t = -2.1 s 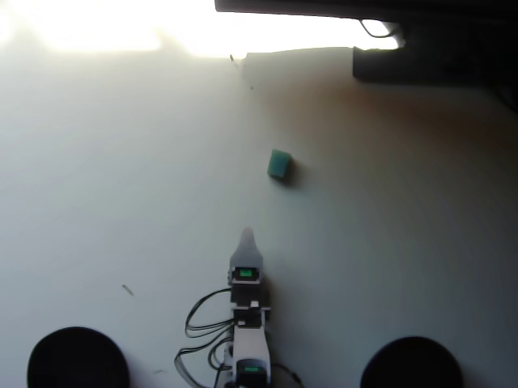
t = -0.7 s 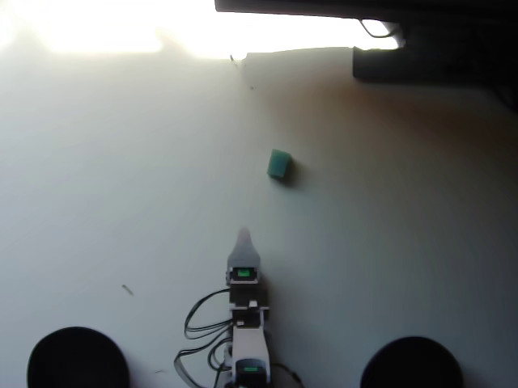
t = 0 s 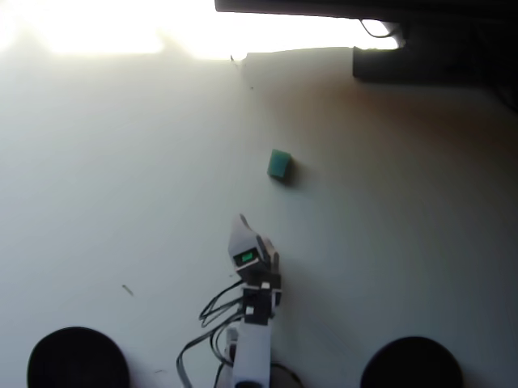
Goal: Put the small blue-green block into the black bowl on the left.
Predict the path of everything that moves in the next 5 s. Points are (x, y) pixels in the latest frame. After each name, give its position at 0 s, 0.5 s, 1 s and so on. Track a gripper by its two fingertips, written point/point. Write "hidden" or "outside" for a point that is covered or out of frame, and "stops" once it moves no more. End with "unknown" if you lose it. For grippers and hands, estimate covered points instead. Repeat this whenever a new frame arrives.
small blue-green block: (279, 164) (279, 164) (279, 164) (285, 164) (258, 181) (177, 239) (105, 317) (82, 355) (80, 375) (81, 384) (81, 384)
gripper: (247, 212)/(256, 240) (257, 173)/(272, 200) (263, 158)/(281, 182) (277, 161)/(284, 170) (247, 180)/(250, 186) (175, 261)/(181, 267) (121, 326)/(128, 329) (96, 367)/(104, 368) (97, 344)/(127, 350) (177, 244)/(192, 268) (234, 216)/(238, 244)

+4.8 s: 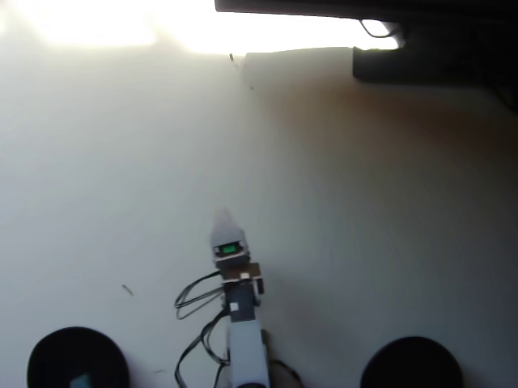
gripper: (223, 212)/(228, 243) (249, 215)/(250, 240) (248, 215)/(250, 241) (253, 215)/(253, 239) (247, 214)/(247, 239) stops

